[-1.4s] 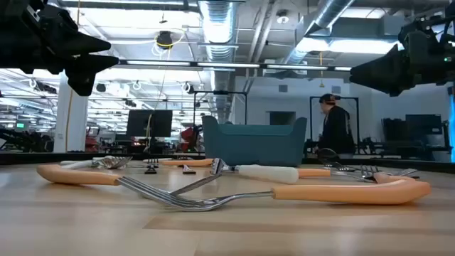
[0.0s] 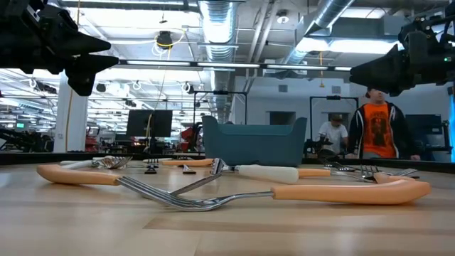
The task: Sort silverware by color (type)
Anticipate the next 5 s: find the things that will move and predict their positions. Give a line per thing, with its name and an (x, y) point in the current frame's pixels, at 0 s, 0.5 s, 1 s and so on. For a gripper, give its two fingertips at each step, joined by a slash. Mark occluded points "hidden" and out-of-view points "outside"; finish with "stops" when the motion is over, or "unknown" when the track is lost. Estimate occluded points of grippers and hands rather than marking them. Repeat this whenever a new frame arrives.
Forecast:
robot's left gripper: (117, 61)/(110, 49) (117, 61)/(110, 49) (117, 62)/(111, 50) (119, 63)/(114, 51) (121, 71)/(122, 62) (123, 81)/(124, 73) (116, 85)/(121, 80) (120, 73)/(125, 61) (120, 49)/(122, 32) (122, 58)/(126, 39) (124, 56)/(127, 38)
robot's right gripper: (350, 76)/(350, 82) (350, 76)/(350, 82) (349, 75)/(350, 84) (349, 69)/(350, 84) (349, 72)/(350, 85) (349, 75)/(350, 86) (347, 81)/(352, 89) (349, 81)/(358, 83) (338, 111)/(353, 113) (338, 130)/(353, 132) (329, 148)/(344, 147)

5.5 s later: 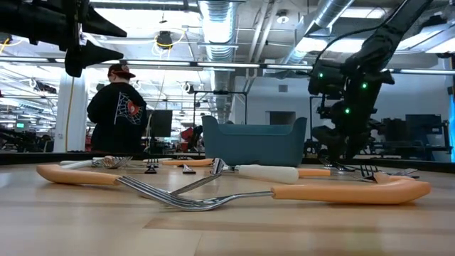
silver metal fork: (346, 168) (346, 168) (346, 168) (345, 168) (345, 167) (346, 154) (347, 133) (322, 98) (285, 86) (267, 114) (260, 136)
robot's right gripper: (330, 164)/(346, 160) (335, 175)/(349, 174) (340, 176)/(349, 175) (343, 175)/(347, 175) (339, 168)/(341, 168) (334, 151)/(336, 151) (335, 130)/(336, 131) (313, 91)/(314, 91) (268, 76)/(269, 77) (251, 109)/(251, 109) (242, 131)/(243, 130)

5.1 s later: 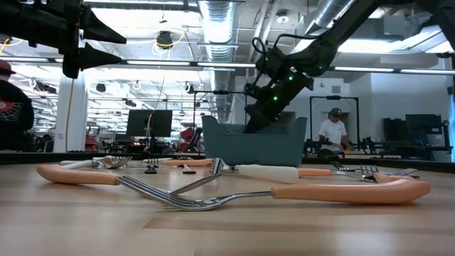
robot's right gripper: (244, 133)/(244, 133) (248, 138)/(249, 138) (249, 140)/(250, 140) (252, 142)/(253, 142) (242, 111)/(245, 111) (300, 96)/(307, 98) (340, 123)/(350, 126) (346, 151)/(358, 152) (352, 172)/(363, 170) (357, 177)/(364, 175) (357, 176)/(359, 175)

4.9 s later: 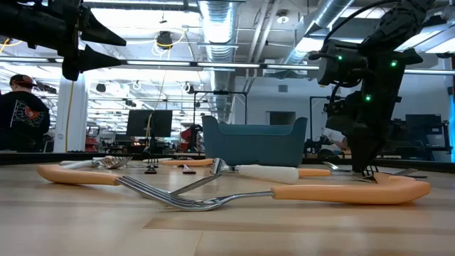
silver metal fork: (370, 171) (368, 165) (365, 155) (361, 142) (355, 130) (344, 121) (310, 93) (272, 74) (249, 97) (250, 122) (256, 138)
robot's right gripper: (358, 176)/(360, 175) (355, 171)/(356, 171) (345, 153)/(345, 153) (339, 137)/(340, 138) (333, 126)/(334, 127) (329, 120)/(329, 120) (294, 84)/(294, 85) (262, 63)/(262, 63) (241, 88)/(241, 88) (239, 119)/(239, 119) (250, 131)/(250, 131)

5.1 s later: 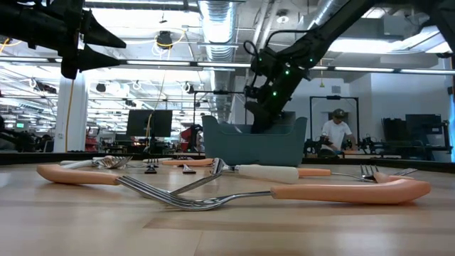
robot's left gripper: (120, 63)/(126, 49) (120, 63)/(126, 49) (120, 65)/(126, 50) (120, 65)/(125, 51) (122, 65)/(125, 51) (134, 88)/(138, 77) (159, 96)/(165, 95) (172, 131)/(175, 134) (169, 159)/(172, 167) (168, 167)/(169, 170) (171, 165)/(171, 165)
robot's right gripper: (250, 136)/(250, 136) (251, 141)/(251, 141) (250, 147)/(252, 147) (250, 147)/(251, 147) (240, 133)/(247, 133) (244, 83)/(248, 85) (274, 37)/(277, 43) (288, 25)/(291, 30) (290, 32)/(293, 36) (289, 32)/(292, 36) (287, 29)/(290, 33)

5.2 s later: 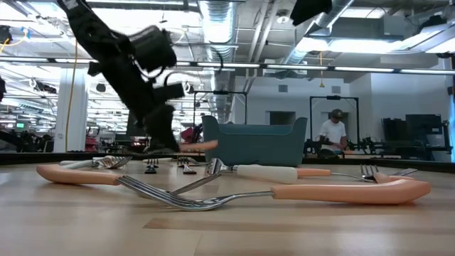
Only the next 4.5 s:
orange-handled fork: (178, 149) (166, 56) (154, 10) (165, 12) (179, 17) (182, 17) (184, 18) (220, 11) (309, 9) hidden
robot's left gripper: (177, 150)/(177, 150) (185, 40)/(185, 39) outside outside outside outside outside (200, 8)/outside (200, 15)/outside (200, 17)/outside
robot's right gripper: (290, 18)/(293, 24) outside outside outside outside outside outside outside (305, 18)/(305, 20) (394, 3)/(387, 6)

